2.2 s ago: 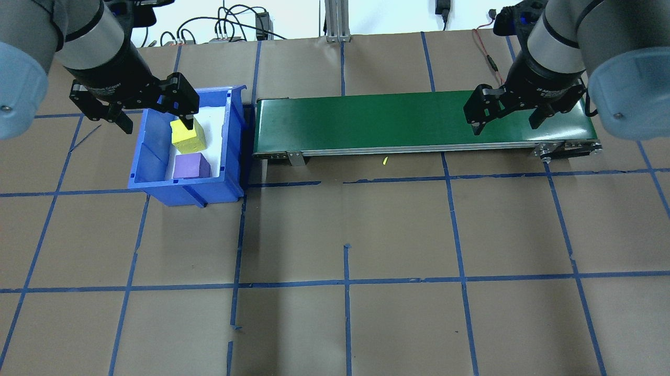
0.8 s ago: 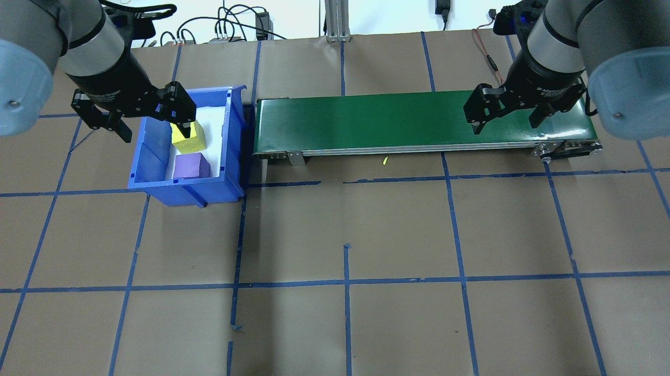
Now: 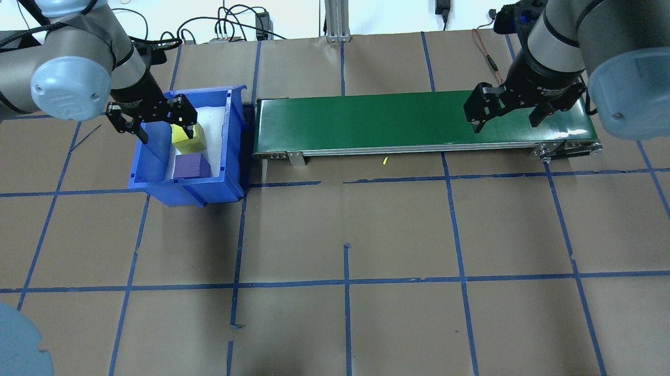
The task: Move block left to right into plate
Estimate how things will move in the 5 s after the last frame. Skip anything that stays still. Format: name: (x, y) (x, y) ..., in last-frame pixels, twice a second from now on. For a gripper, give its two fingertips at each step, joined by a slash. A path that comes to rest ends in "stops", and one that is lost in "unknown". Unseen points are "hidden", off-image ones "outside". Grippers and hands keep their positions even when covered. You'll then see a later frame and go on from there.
purple block: (192, 168) (192, 168) (189, 166) (182, 138) (180, 106) (206, 96) (254, 98) (282, 111) (297, 109) (313, 108) (326, 108)
robot's left gripper: (155, 147)/(195, 143) (174, 167)/(203, 163) (186, 170)/(195, 169) (172, 140)/(183, 138) (174, 104)/(185, 102) (228, 96)/(240, 94) (250, 101)/(283, 96) (255, 109)/(293, 103) (223, 96)/(264, 91) (164, 103)/(204, 95) (161, 126)/(199, 117)
robot's right gripper: (476, 129)/(530, 123) (476, 129)/(530, 124) (476, 131)/(530, 126) (476, 131)/(530, 126) (471, 132)/(524, 129) (469, 139)/(521, 135) (470, 138)/(522, 134) (476, 114)/(525, 113) (466, 103)/(509, 104) (454, 82)/(494, 85) (440, 78)/(478, 85)

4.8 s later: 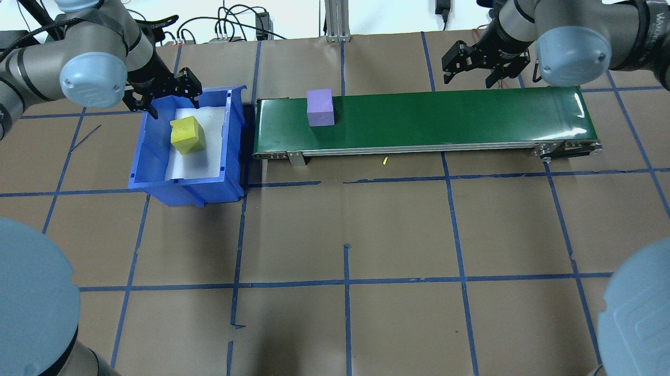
purple block: (320, 108) (335, 107) (350, 107) (363, 107) (376, 106) (389, 105) (403, 104) (417, 104) (432, 104) (444, 104) (458, 103)
yellow block: (188, 136) (188, 136) (189, 136) (191, 134) (188, 118) (210, 101) (253, 106) (271, 117) (280, 122) (293, 121) (307, 120)
robot's left gripper: (158, 117)/(196, 107) (166, 133)/(202, 124) (176, 137)/(202, 130) (185, 134)/(196, 131) (178, 118)/(189, 116) (203, 99)/(215, 97) (247, 104)/(260, 103) (253, 115)/(287, 112) (250, 111)/(289, 108) (219, 94)/(266, 91) (153, 107)/(209, 102)
robot's right gripper: (446, 80)/(485, 85) (435, 81)/(472, 90) (428, 90)/(463, 99) (423, 96)/(456, 105) (424, 98)/(457, 107) (424, 97)/(458, 107) (424, 97)/(458, 106) (424, 96)/(458, 105) (425, 98)/(459, 107) (432, 104)/(467, 111) (440, 108)/(467, 113)

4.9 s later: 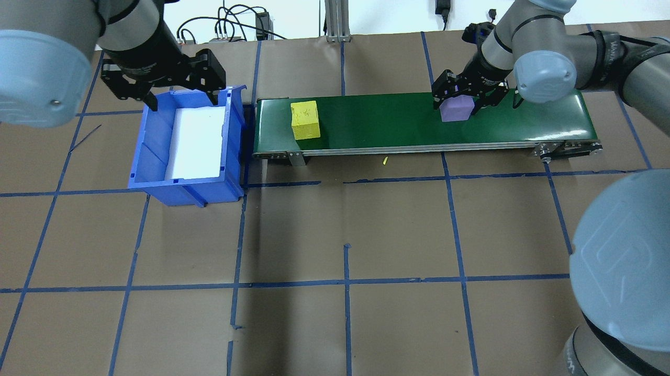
purple block: (456, 103) (475, 102) (564, 96) hidden hidden hidden hidden hidden hidden hidden hidden
yellow block: (306, 120) (318, 120) (332, 119) (347, 118) (360, 118) (374, 117) (389, 117) (402, 116) (414, 116) (430, 115) (445, 114)
robot's left gripper: (160, 105)/(216, 100) (123, 121)/(181, 117) (121, 121)/(178, 114) (116, 122)/(172, 113) (118, 122)/(174, 113) (118, 122)/(174, 113) (117, 123)/(174, 114) (114, 128)/(172, 120) stops
robot's right gripper: (437, 107)/(468, 113) (471, 109)/(477, 108) (553, 100)/(559, 98) outside outside outside outside outside (636, 128)/outside (540, 104)/(577, 110) (498, 97)/(532, 107)

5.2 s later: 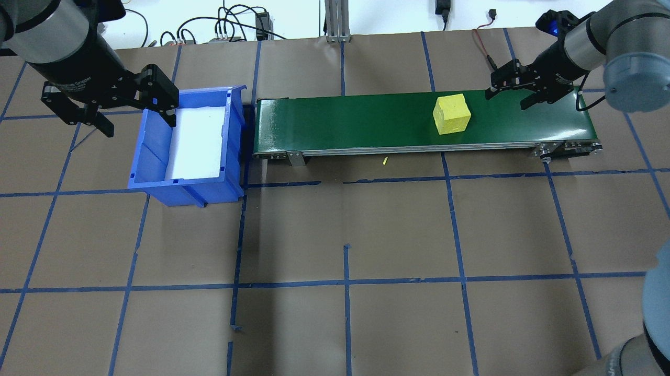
yellow block: (451, 114) (465, 114) (481, 113) (495, 113) (509, 114) (558, 112) (611, 111) hidden hidden hidden hidden
robot's right gripper: (488, 96)/(521, 106) (483, 97)/(514, 107) (484, 93)/(515, 102) (484, 95)/(516, 104) (497, 117)/(508, 119) (528, 120)/(536, 120) (618, 130)/(626, 128) outside outside outside outside

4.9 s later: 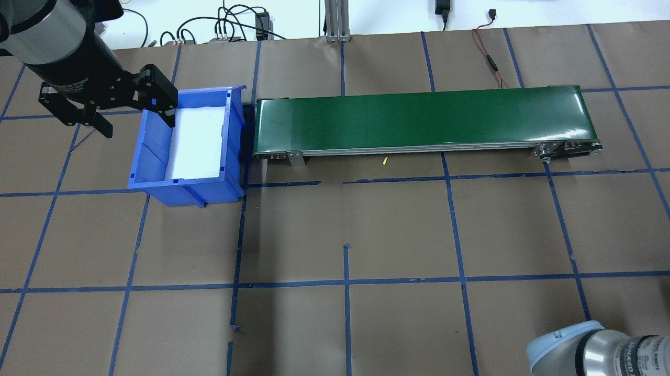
robot's right gripper: outside outside outside (639, 166)/outside (526, 154)/(571, 152) (468, 148)/(518, 146) (431, 162)/(484, 160) (427, 159)/(480, 157) (424, 156)/(476, 153) (423, 151)/(477, 149) (424, 144)/(478, 145)

